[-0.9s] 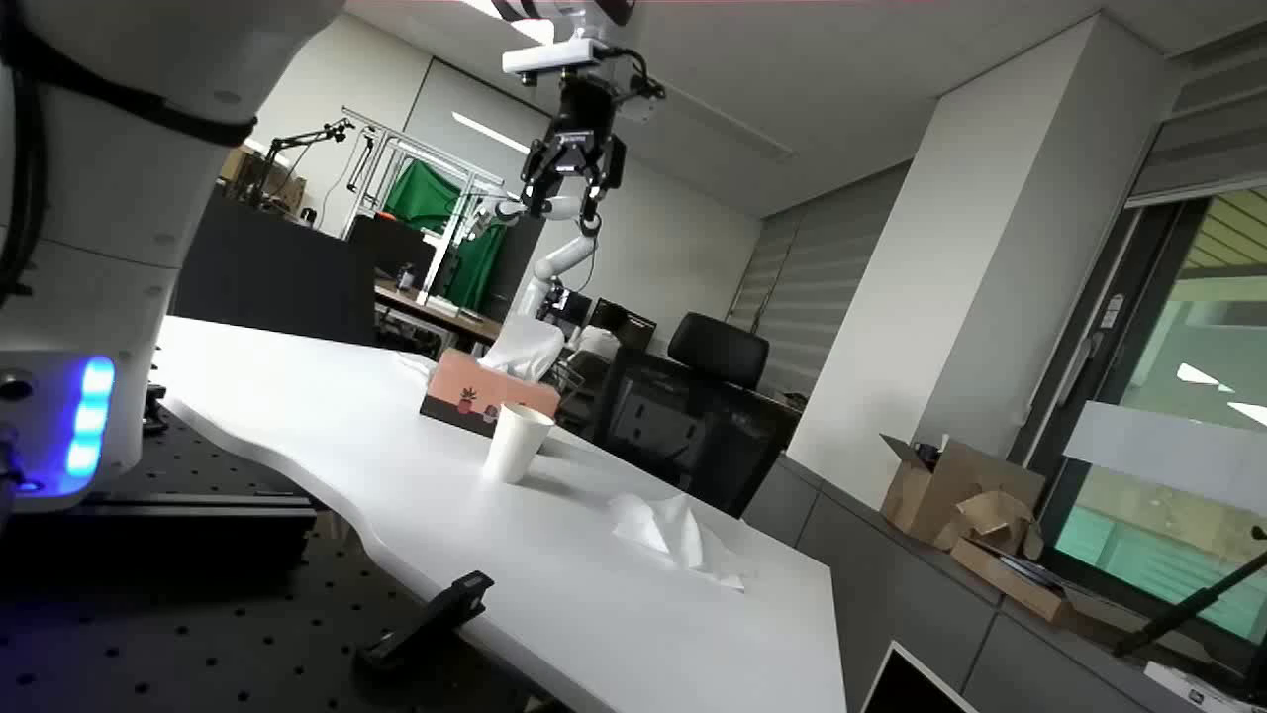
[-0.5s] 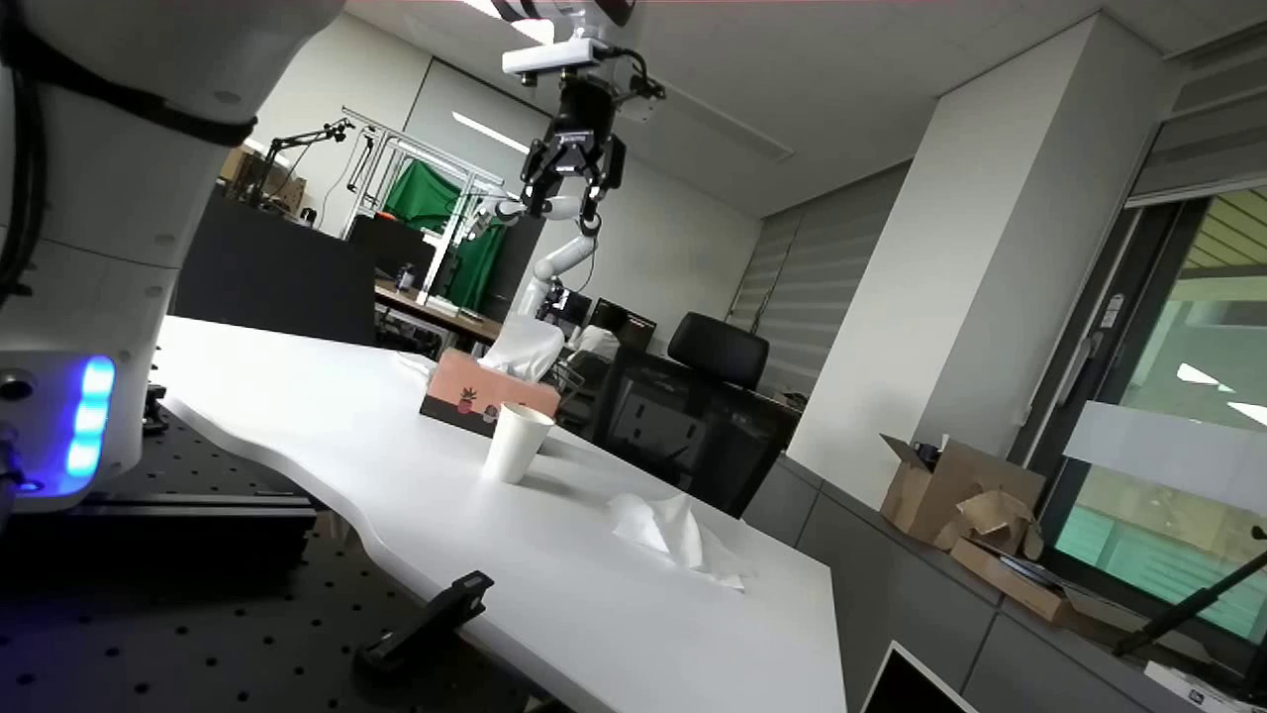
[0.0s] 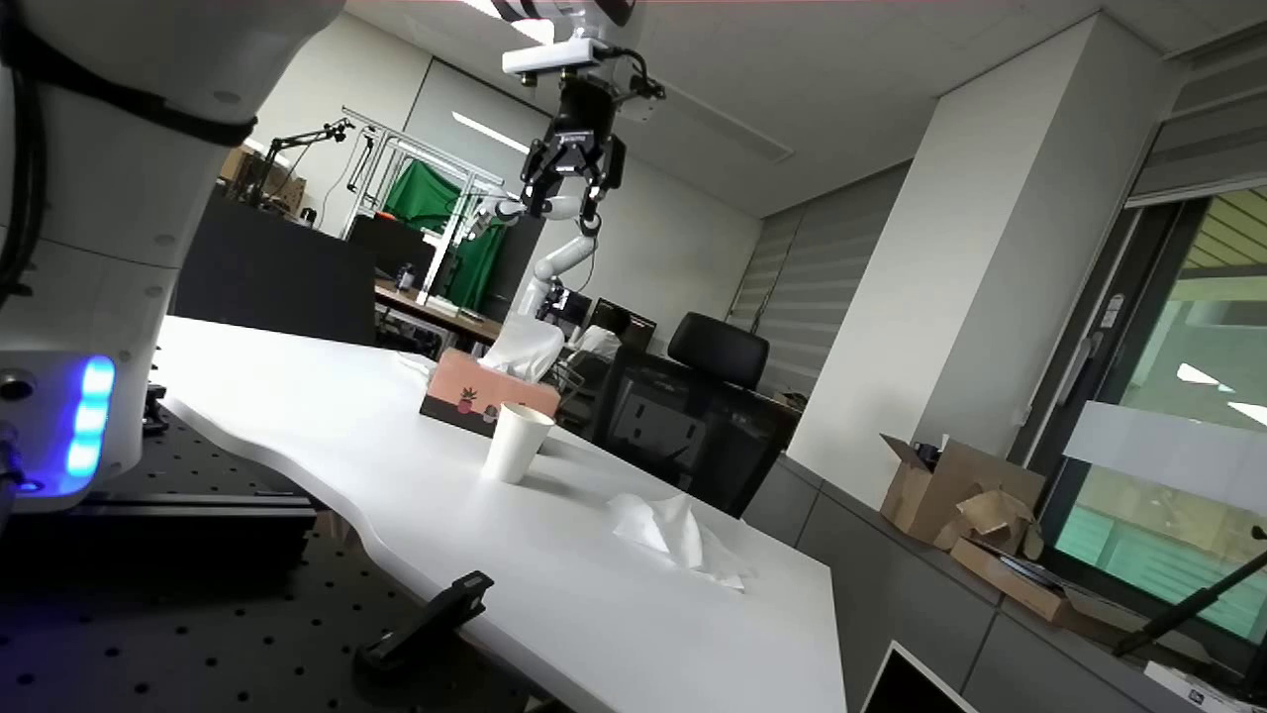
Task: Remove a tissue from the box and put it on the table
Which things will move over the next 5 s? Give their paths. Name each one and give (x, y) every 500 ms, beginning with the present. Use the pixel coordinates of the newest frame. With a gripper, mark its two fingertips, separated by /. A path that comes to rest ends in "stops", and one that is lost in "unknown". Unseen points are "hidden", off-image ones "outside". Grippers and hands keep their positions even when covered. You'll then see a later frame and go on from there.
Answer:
gripper: (585, 218)/(537, 216) (585, 218)/(536, 216) (609, 241)/(567, 235) (616, 272)/(583, 263) (590, 288)/(564, 278) (589, 292)/(562, 282) (589, 292)/(562, 282) (574, 305)/(551, 292) (554, 325)/(533, 312) (545, 336)/(533, 328) (537, 338)/(535, 337)

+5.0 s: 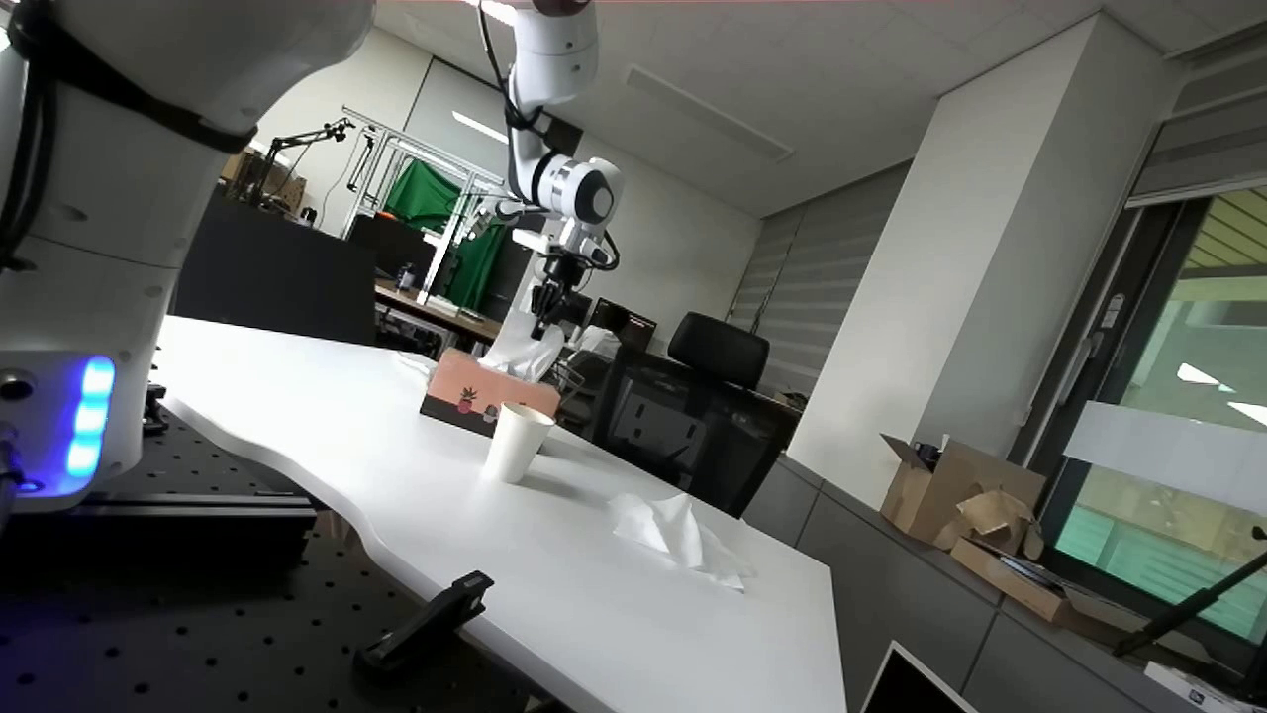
white tissue: (521, 351) (524, 352) (548, 340) (622, 314) (691, 357) (759, 401) (738, 428) (709, 455) (685, 477) (684, 484) (669, 505)
gripper: (537, 338)/(535, 337) (544, 330)/(544, 330) (582, 293)/(582, 293) (646, 270)/(645, 270) (713, 304)/(712, 304) (773, 345)/(773, 345) (768, 388)/(768, 388) (719, 422)/(719, 422) (695, 433)/(686, 438) (691, 404)/(660, 415) (658, 361)/(619, 362)

